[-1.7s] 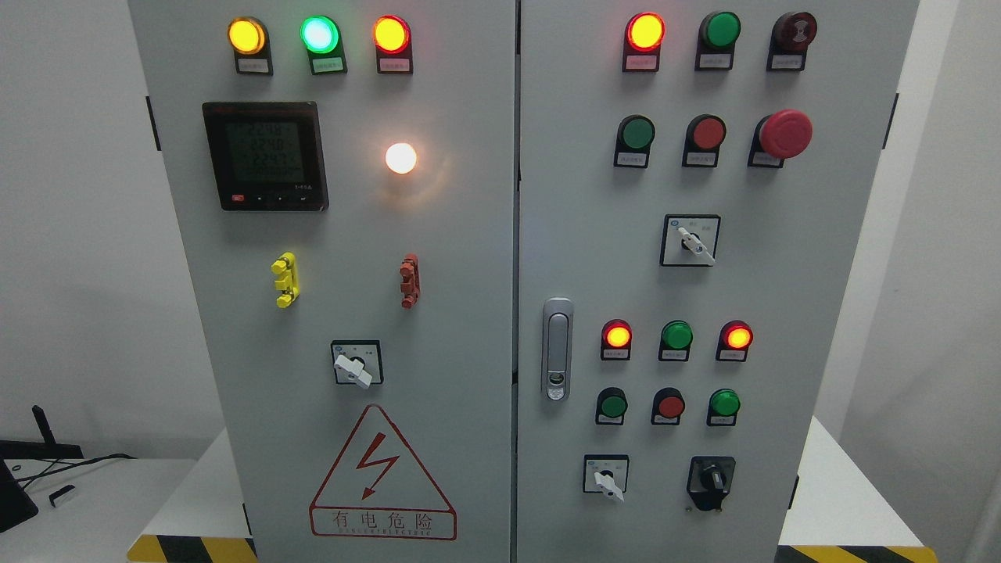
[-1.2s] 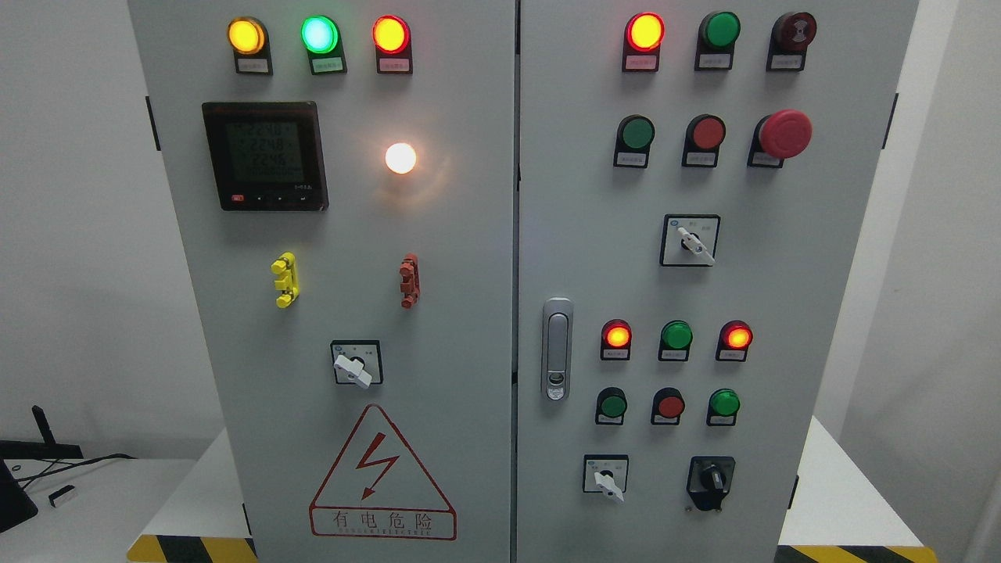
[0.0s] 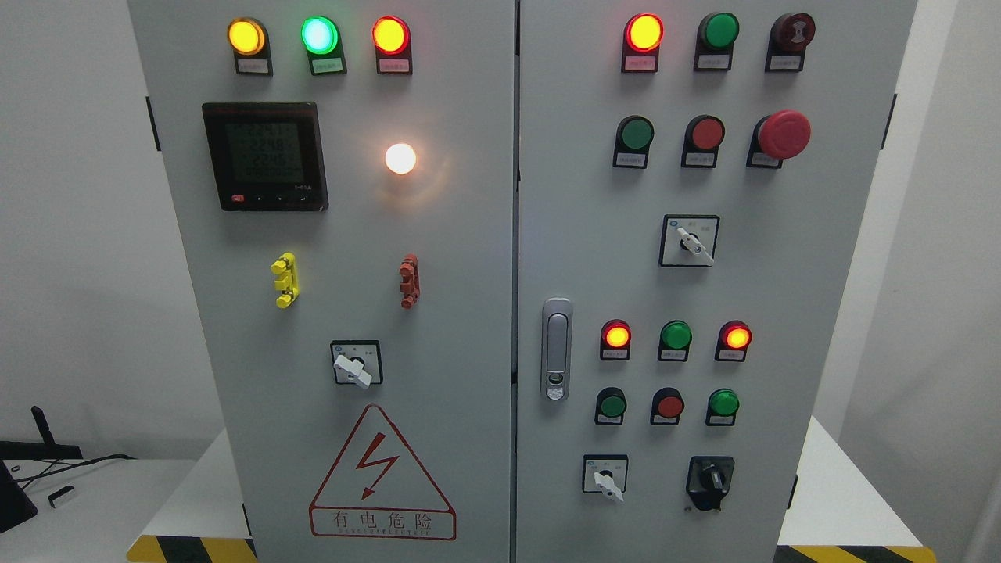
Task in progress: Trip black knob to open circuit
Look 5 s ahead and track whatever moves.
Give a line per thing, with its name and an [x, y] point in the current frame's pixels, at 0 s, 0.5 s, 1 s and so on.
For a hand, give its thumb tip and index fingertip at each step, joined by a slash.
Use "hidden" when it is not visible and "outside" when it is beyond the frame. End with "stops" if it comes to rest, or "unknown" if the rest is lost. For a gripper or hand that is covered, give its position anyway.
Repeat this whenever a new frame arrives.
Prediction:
right robot hand: outside outside outside outside outside outside [868, 561]/[874, 546] [846, 556]/[852, 540] [817, 550]/[824, 532] [801, 548]/[808, 528] [787, 548]/[795, 525]

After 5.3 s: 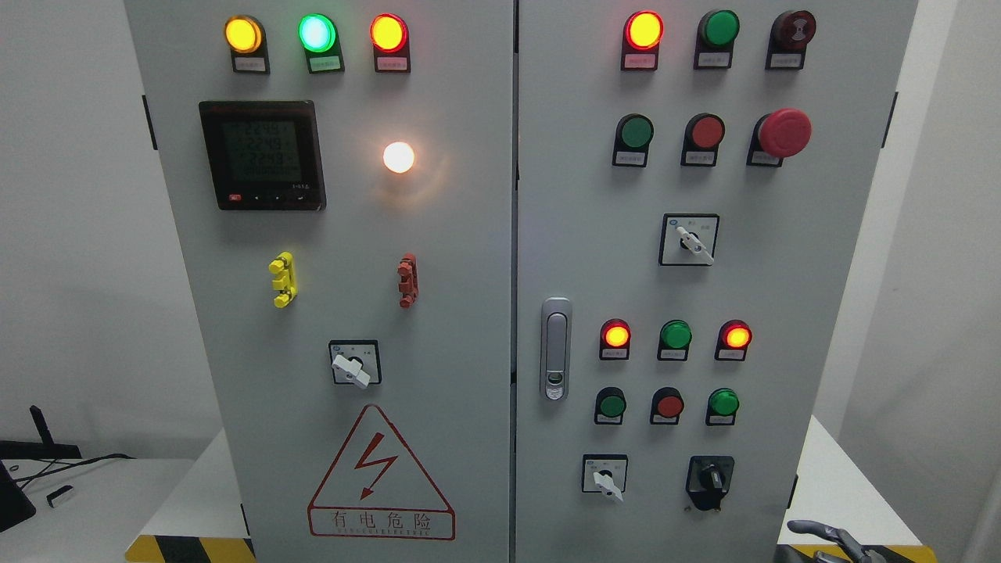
right robot hand: [782, 547]/[788, 525] [779, 546]/[785, 523] [771, 530]/[779, 505] [753, 524]/[761, 500] [735, 518]/[742, 495] [723, 516]/[730, 494] [715, 516]/[723, 495] [709, 516]/[717, 495] [704, 517]/[714, 493] [694, 519]/[710, 496] [687, 522]/[704, 499]

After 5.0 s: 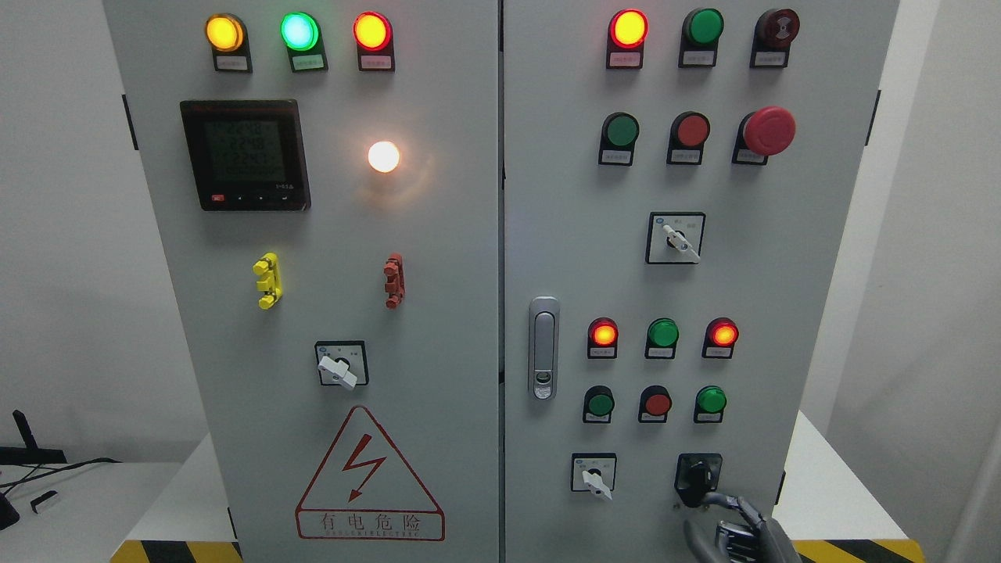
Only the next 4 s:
right robot hand: [687, 522]/[704, 499] [680, 522]/[701, 499] [681, 522]/[701, 499] [686, 522]/[702, 500] [700, 523]/[709, 501] [712, 525]/[720, 504] [720, 532]/[727, 510] outside outside

